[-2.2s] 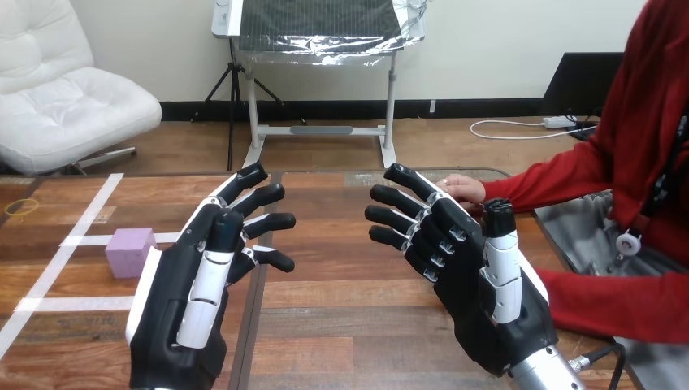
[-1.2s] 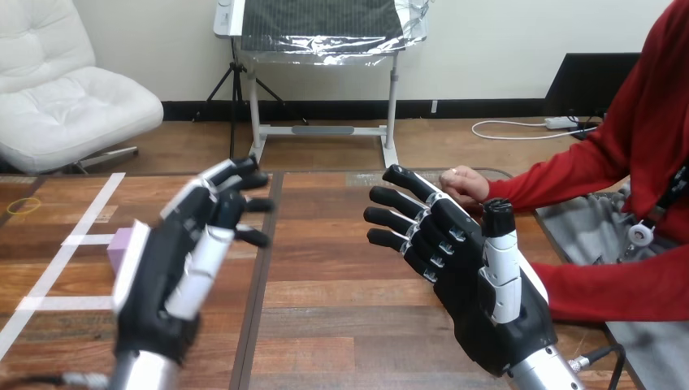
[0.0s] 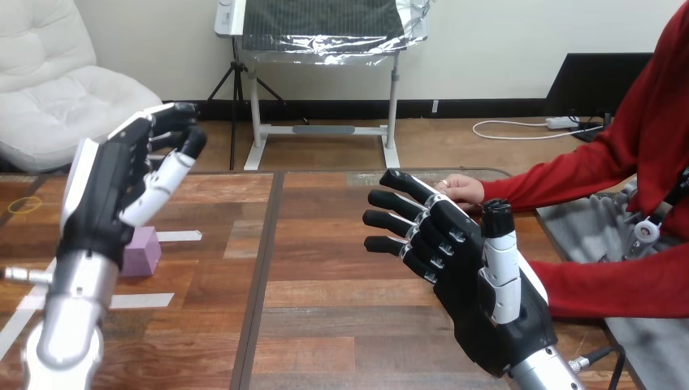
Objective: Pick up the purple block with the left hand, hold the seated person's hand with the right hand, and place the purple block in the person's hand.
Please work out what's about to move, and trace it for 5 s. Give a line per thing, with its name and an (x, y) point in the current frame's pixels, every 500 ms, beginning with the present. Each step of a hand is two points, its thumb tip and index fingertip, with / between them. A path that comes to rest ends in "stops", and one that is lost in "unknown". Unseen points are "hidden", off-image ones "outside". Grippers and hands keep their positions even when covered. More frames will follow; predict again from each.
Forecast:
left robot hand: (199, 133)/(194, 110) (209, 152)/(193, 128) (218, 171)/(193, 147) (226, 200)/(195, 169) (218, 229)/(184, 186) (196, 243)/(159, 195) (179, 254)/(141, 203) (172, 267)/(134, 213) (166, 281)/(127, 224) (162, 284)/(131, 228) (159, 284)/(138, 229)
right robot hand: (496, 203)/(381, 177) (497, 204)/(382, 179) (498, 205)/(384, 181) (501, 205)/(385, 181) (506, 202)/(386, 175) (511, 199)/(386, 170) stops

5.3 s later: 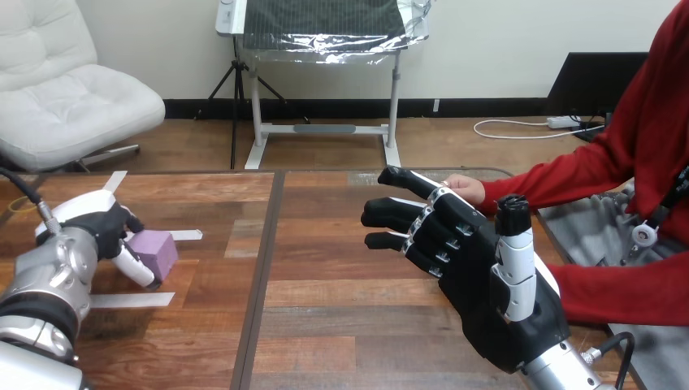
left robot hand: (157, 284)/(142, 231) (160, 284)/(147, 231) (163, 283)/(151, 231) (166, 281)/(155, 231) (171, 276)/(157, 230) (180, 268)/(155, 226) (186, 266)/(160, 224) (193, 264)/(166, 223) (193, 266)/(167, 224) (194, 268)/(168, 225) (194, 271)/(171, 227)

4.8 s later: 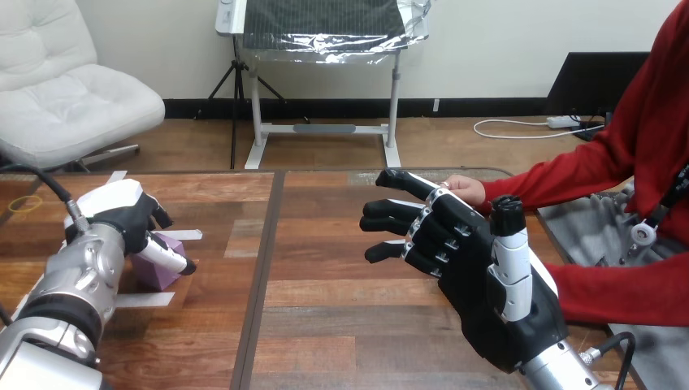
left robot hand: (194, 269)/(169, 225) (195, 275)/(173, 230) (197, 281)/(180, 233) (198, 286)/(184, 237) (198, 287)/(185, 240) (195, 290)/(183, 242) (190, 294)/(176, 242) (186, 301)/(170, 243) stops

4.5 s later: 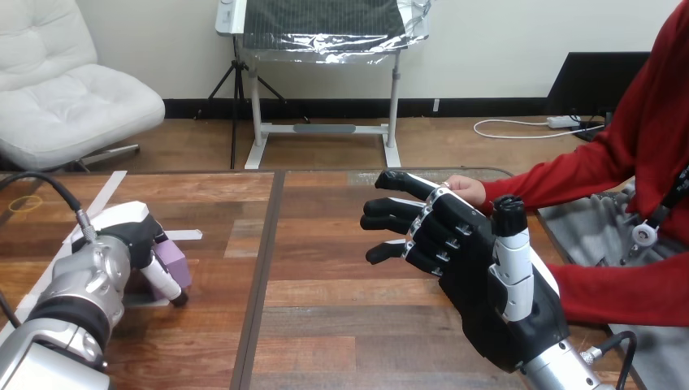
purple block: (166, 268) (167, 271) (168, 273) (168, 273) (168, 273) (175, 268) (202, 242) (223, 247) (244, 252) (242, 265) (231, 261)
left robot hand: (183, 302)/(167, 245) (185, 297)/(168, 245) (188, 293)/(169, 246) (188, 294)/(170, 247) (188, 294)/(170, 247) (194, 290)/(177, 241) (221, 263)/(205, 217) (240, 269)/(224, 220) (259, 276)/(244, 223) (259, 288)/(240, 235) (250, 284)/(226, 231)
right robot hand: (508, 199)/(376, 180) (508, 200)/(375, 181) (507, 200)/(373, 182) (507, 200)/(372, 183) (507, 200)/(372, 183) (500, 207)/(374, 185) (506, 194)/(403, 168) (484, 210)/(415, 181) (463, 225)/(427, 194) (464, 239)/(450, 197) (470, 242)/(472, 191)
human hand on the left: outside outside outside outside outside outside (436, 243)/(438, 257) (435, 249)/(439, 263) (435, 254)/(439, 268) stops

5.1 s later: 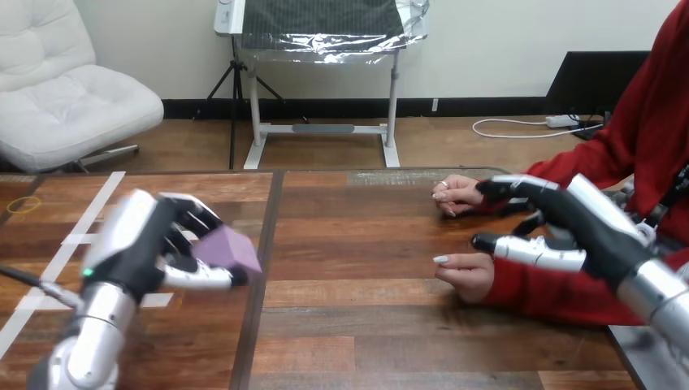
purple block: (227, 255) (202, 223) (199, 189) (201, 179) (203, 170) (207, 168) (215, 173) (218, 174) stops
left robot hand: (245, 278)/(221, 225) (225, 246)/(195, 196) (223, 212)/(186, 162) (225, 201)/(188, 152) (228, 189)/(190, 143) (233, 185)/(193, 141) (240, 188)/(202, 147) (243, 189)/(205, 148) stops
right robot hand: (473, 240)/(476, 187) (483, 211)/(490, 154) (494, 177)/(506, 119) (490, 198)/(498, 140) (485, 220)/(490, 162) (481, 239)/(482, 181) (480, 253)/(480, 194) (484, 275)/(483, 210) (489, 302)/(483, 230) (494, 312)/(487, 241) (501, 319)/(489, 245)
human hand on the left: (435, 260)/(439, 273) (436, 260)/(439, 273) (436, 256)/(439, 270) (434, 256)/(438, 270) (432, 255)/(437, 269) (431, 255)/(436, 268) (432, 256)/(437, 269) (431, 257)/(436, 270) (428, 255)/(434, 270) (425, 255)/(432, 270) (421, 257)/(429, 272)

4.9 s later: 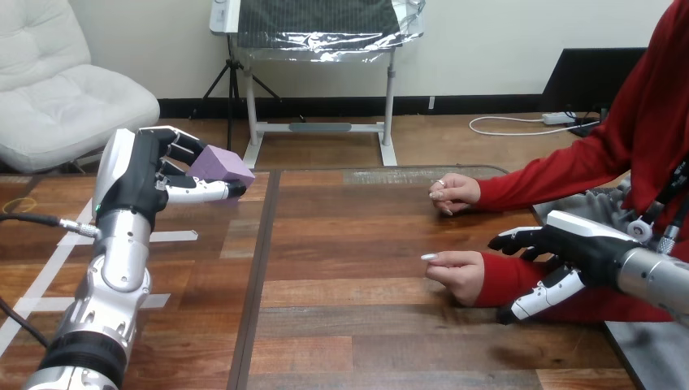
purple block: (221, 173) (221, 171) (221, 170) (220, 168) (219, 166) (219, 165) (219, 166) (219, 167) (225, 167) (246, 172) (274, 185)
left robot hand: (245, 189)/(208, 148) (245, 186)/(208, 145) (245, 185)/(208, 143) (244, 183)/(206, 141) (243, 181)/(205, 139) (242, 180)/(203, 138) (243, 180)/(203, 139) (244, 181)/(205, 140) (250, 181)/(210, 141) (269, 185)/(230, 147) (298, 195)/(258, 161)
right robot hand: (498, 318)/(489, 245) (510, 323)/(492, 247) (521, 337)/(504, 250) (517, 331)/(506, 249) (513, 325)/(508, 248) (508, 317)/(509, 246) (501, 300)/(508, 237) (497, 291)/(507, 232) (492, 283)/(505, 227) (485, 275)/(499, 220) (477, 271)/(491, 214)
human hand on the left: (422, 256)/(430, 271) (417, 259)/(425, 273) (412, 261)/(422, 274) (412, 260)/(421, 274) (411, 260)/(420, 274) (410, 259)/(420, 274) (412, 239)/(420, 254) (412, 229)/(418, 245) (410, 219)/(414, 238) (405, 205)/(402, 231) (403, 185)/(381, 230)

